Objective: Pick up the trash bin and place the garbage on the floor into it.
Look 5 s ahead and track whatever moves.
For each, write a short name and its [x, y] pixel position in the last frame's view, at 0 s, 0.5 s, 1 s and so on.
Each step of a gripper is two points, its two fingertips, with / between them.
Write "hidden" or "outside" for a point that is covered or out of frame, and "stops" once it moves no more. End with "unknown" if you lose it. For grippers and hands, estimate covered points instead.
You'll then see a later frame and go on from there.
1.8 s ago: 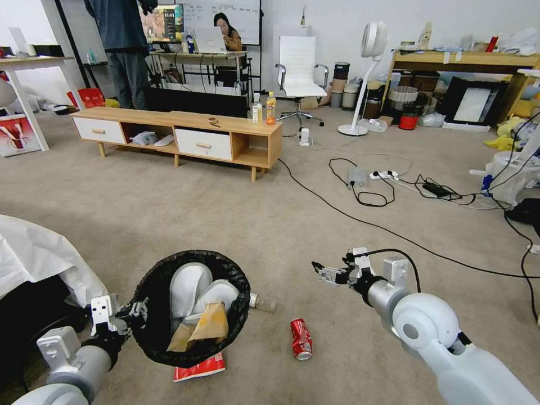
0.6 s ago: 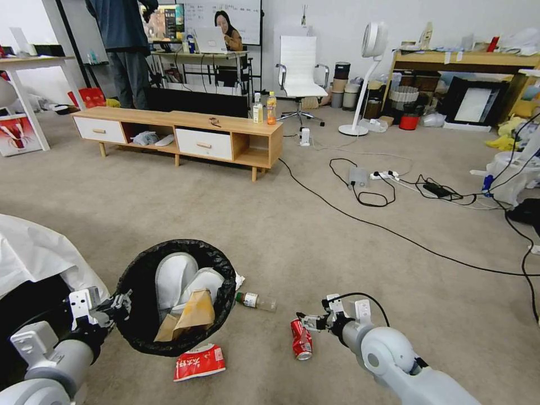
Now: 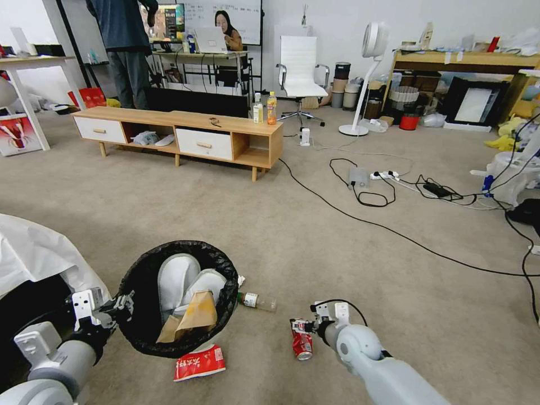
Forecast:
trash bin with black liner: [178, 300] [175, 304] [175, 306] [177, 308] [178, 308] [179, 308] [179, 308] [181, 308] stops
crushed red soda can: [301, 339] [301, 339] [301, 339] [301, 338] [302, 339] [316, 297] [279, 228] [217, 219] [181, 249] [181, 271] [187, 288]
robot's left gripper: [132, 287]/[134, 286] [128, 292]/[130, 291] [130, 294]/[132, 294] [131, 296]/[133, 295] [132, 296]/[134, 295] [133, 295]/[135, 294] [130, 293]/[132, 292] [138, 296]/[140, 295] [138, 295]/[140, 295] [141, 294]/[143, 293] [143, 294]/[144, 293]
robot's right gripper: [318, 320]/[292, 321] [312, 326]/[286, 329] [317, 331]/[292, 334] [312, 340]/[294, 343] [305, 339]/[298, 341] [317, 298]/[310, 299] [293, 219]/[286, 222] [211, 219]/[203, 228] [163, 248]/[156, 258] [191, 271]/[184, 279] [206, 273]/[190, 288]

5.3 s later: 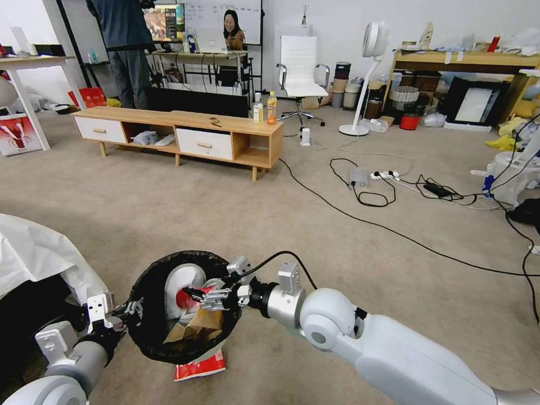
crushed red soda can: [191, 298] [174, 321] [173, 321] [173, 317] [174, 315] [174, 313] [176, 312] [177, 311] [176, 310] [176, 313] [177, 316]
flattened red paper cup: [200, 362] [200, 362] [200, 362] [207, 359] [215, 356] [224, 353] [230, 352] [240, 350] stops
clear bottle with green cap: hidden [256, 301] [256, 301] [264, 301] [274, 301] [284, 301] [290, 302] [301, 303] stops
robot's right gripper: [211, 270]/[186, 293] [212, 265]/[183, 292] [236, 187]/[202, 208] [320, 156]/[289, 164] [349, 196]/[320, 201] [346, 239]/[318, 246] [344, 258]/[316, 266] [334, 291]/[308, 303] [319, 311]/[296, 328] [277, 311]/[259, 334] [267, 327]/[251, 350]

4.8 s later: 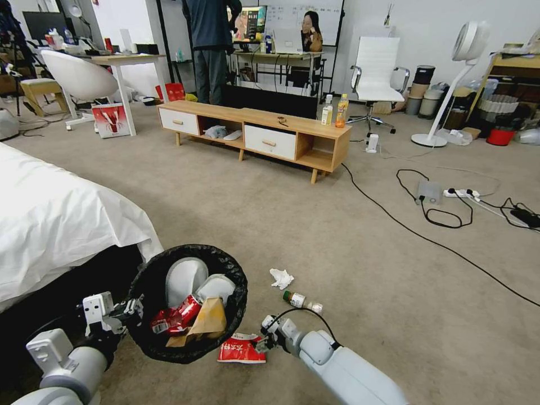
flattened red paper cup: [242, 349] [242, 349] [242, 348] [243, 347] [244, 346] [244, 346] [242, 345] [241, 343] [240, 337] [243, 321] [253, 256]
robot's right gripper: [268, 319]/[251, 343] [266, 328]/[250, 352] [257, 324]/[246, 340] [239, 336]/[237, 339] [245, 333]/[243, 336] [264, 324]/[253, 341] [256, 314]/[240, 338] [251, 323]/[242, 337] [246, 331]/[246, 331] [246, 319]/[246, 319] [258, 263]/[258, 263]

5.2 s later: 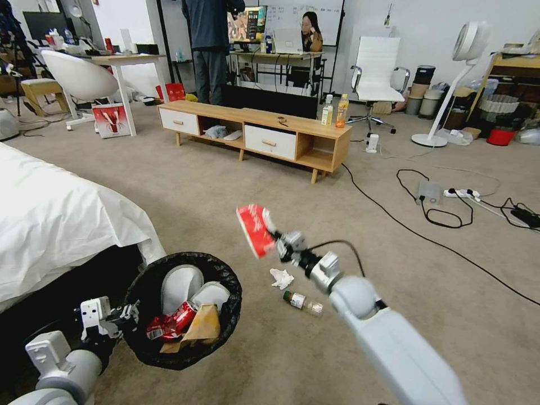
trash bin with black liner: [183, 311] [184, 311] [191, 316] [195, 316] [200, 315] [205, 315] [204, 314] [202, 313] [200, 312] stops
crushed red soda can: [171, 322] [173, 321] [180, 327] [184, 327] [189, 327] [195, 327] [193, 326] [190, 326] [188, 325] [186, 324] [184, 322]
flattened red paper cup: [257, 230] [241, 183] [213, 228] [212, 267] [210, 299] [210, 304] [211, 307] [200, 313] [197, 313] stops
robot's left gripper: [138, 296]/[140, 296] [139, 295]/[141, 295] [149, 300]/[151, 300] [154, 298]/[155, 297] [160, 299]/[162, 298] [163, 297]/[165, 296] [162, 298]/[164, 298] [158, 299]/[160, 299] [156, 296]/[157, 295] stops
robot's right gripper: [266, 239]/[265, 239] [254, 187]/[254, 187] [231, 235]/[231, 235] [226, 284]/[226, 284] [226, 295]/[226, 295] [227, 291]/[221, 300] [238, 277]/[220, 305] [247, 233]/[221, 268] [286, 168]/[252, 194] [354, 223]/[319, 230] [359, 256]/[325, 264]

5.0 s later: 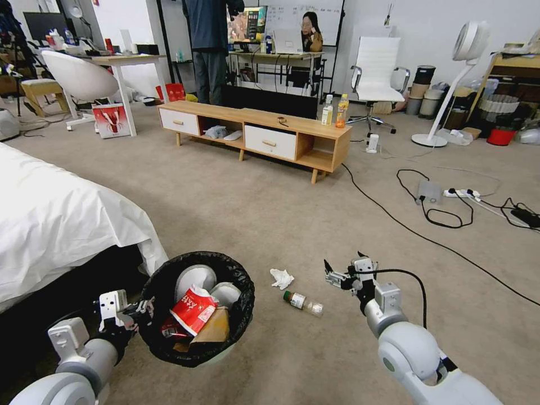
clear bottle with green cap: [303, 304] [304, 306] [309, 331] [314, 355] stops
robot's right gripper: [359, 256]/[325, 264] [356, 265]/[322, 272] [352, 260]/[319, 268] [352, 259]/[318, 266] [359, 296]/[328, 309] [336, 343]/[314, 367] [334, 346]/[316, 370] [321, 341]/[304, 364] [315, 344]/[297, 364] [311, 349]/[301, 361] [308, 351]/[302, 358]

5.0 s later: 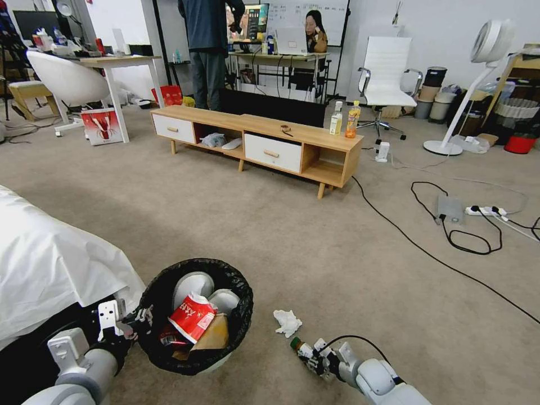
trash bin with black liner: [196, 317] [196, 317] [198, 319] [202, 320] [206, 319] [207, 318] [206, 318] [204, 319] [202, 318] stops
crushed red soda can: [183, 330] [183, 330] [185, 332] [190, 333] [193, 331] [194, 330] [193, 330] [193, 331] [190, 330] stops
flattened red paper cup: [193, 318] [193, 318] [195, 319] [201, 321] [204, 320] [204, 320] [199, 319] [194, 317] [190, 315] stops
clear bottle with green cap: [313, 358] [318, 284] [298, 208] [235, 234] [214, 272] [220, 292] [211, 317] [195, 343] [189, 348] stops
robot's left gripper: [151, 302]/[153, 301] [151, 302]/[153, 301] [154, 303]/[155, 302] [160, 304]/[162, 303] [165, 301]/[166, 301] [164, 301]/[165, 300] [164, 301]/[166, 300] [161, 301]/[163, 301] [157, 298]/[158, 298] stops
robot's right gripper: [308, 351]/[302, 358] [318, 267]/[311, 272] [285, 187]/[275, 196] [217, 228]/[209, 242] [198, 268]/[191, 282] [212, 265]/[198, 286] [221, 257]/[195, 292] [234, 203]/[204, 236] [330, 197]/[297, 207] [346, 284]/[317, 293] [320, 310]/[297, 321]

